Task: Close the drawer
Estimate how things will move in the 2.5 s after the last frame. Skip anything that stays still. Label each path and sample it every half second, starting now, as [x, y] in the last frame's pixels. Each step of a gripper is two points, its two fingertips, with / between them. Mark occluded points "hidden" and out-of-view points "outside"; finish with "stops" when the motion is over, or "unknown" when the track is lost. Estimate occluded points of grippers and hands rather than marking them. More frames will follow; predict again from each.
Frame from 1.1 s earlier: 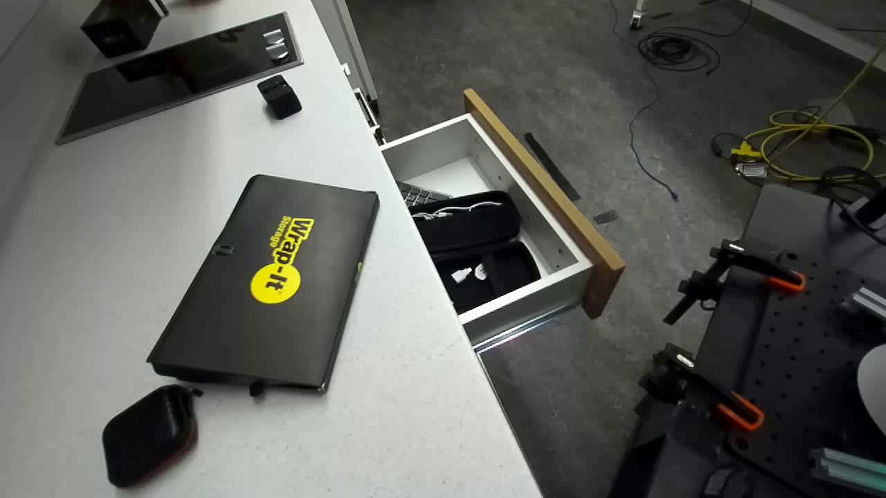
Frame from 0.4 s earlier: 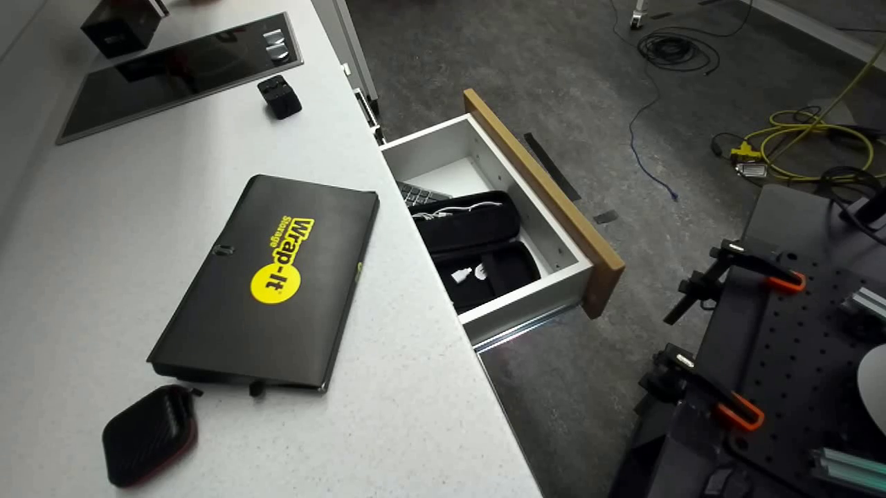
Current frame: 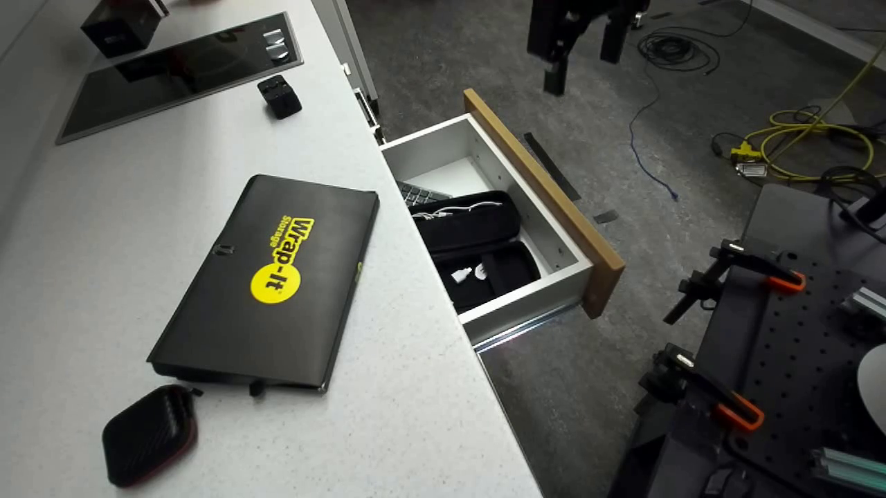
white drawer with wooden front: [485, 224] [485, 224] [485, 224] [484, 224] [472, 228] [396, 257]
black robot gripper: [554, 93]/[609, 61] [571, 142]/[625, 114] [566, 134]/[620, 107] [569, 140]/[622, 117] [522, 169]/[573, 156] [451, 202]/[500, 190]

